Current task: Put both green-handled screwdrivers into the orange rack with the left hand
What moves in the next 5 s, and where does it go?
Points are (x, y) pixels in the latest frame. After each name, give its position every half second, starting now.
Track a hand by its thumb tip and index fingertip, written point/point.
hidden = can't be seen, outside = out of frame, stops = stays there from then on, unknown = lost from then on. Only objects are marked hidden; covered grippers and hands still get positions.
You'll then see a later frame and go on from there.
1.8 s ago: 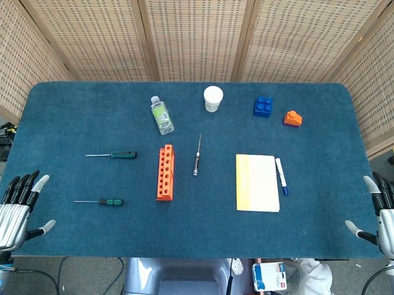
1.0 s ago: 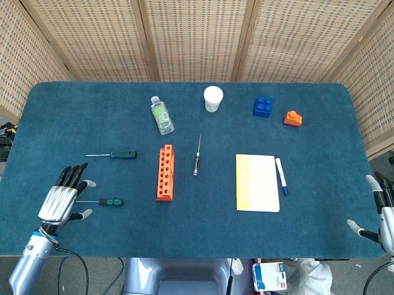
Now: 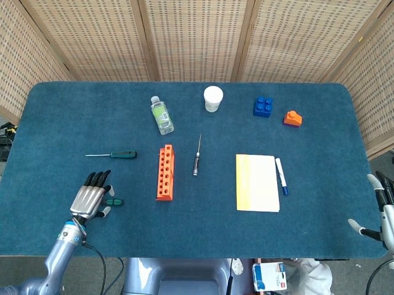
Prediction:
green and black screwdriver: (100, 202) (100, 202) (101, 201) (109, 197) (131, 191) (153, 184) (160, 180) (163, 178) (165, 179) (166, 182) (166, 185)
left robot hand: (110, 208)/(113, 195) (111, 207)/(114, 196) (114, 206)/(116, 196) (118, 202)/(119, 192) (133, 195)/(134, 183) (153, 188)/(155, 175) (161, 183)/(163, 171) (164, 182)/(166, 171) (166, 184)/(168, 172) (168, 186)/(170, 175) (168, 189)/(169, 178)

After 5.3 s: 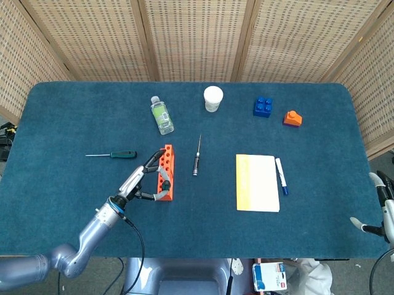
dark green screwdriver: (113, 155) (113, 155) (113, 155) (113, 155) (113, 155) (113, 155) (113, 155) (113, 155) (113, 154) (114, 151) (121, 146)
left robot hand: (167, 191)/(169, 180) (167, 193)/(169, 182) (167, 193)/(171, 168) (150, 188)/(149, 144) (111, 160)/(107, 120) (116, 160)/(116, 137) (122, 161)/(123, 145) (127, 160)/(128, 146) (128, 159)/(130, 146) (129, 155)/(131, 144) (129, 148)/(132, 137)

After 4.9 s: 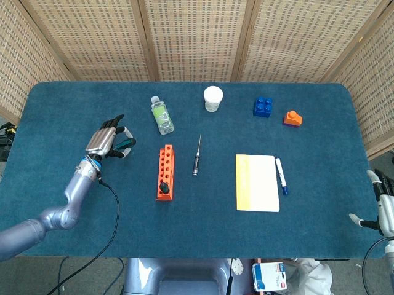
dark green screwdriver: (119, 147) (129, 141) (148, 147) (163, 147) (165, 147) (165, 149) (166, 155) stops
left robot hand: (129, 149)/(132, 138) (129, 144)/(133, 131) (146, 149)/(152, 136) (161, 151)/(167, 138) (164, 150)/(170, 137) (164, 151)/(169, 139) (166, 158)/(171, 147) (166, 161)/(171, 151) (164, 162)/(169, 151) (162, 164)/(168, 141) (144, 170)/(145, 125)
right robot hand: (350, 214)/(368, 171) (352, 214)/(370, 171) (353, 214)/(372, 171) (356, 213)/(376, 170) stops

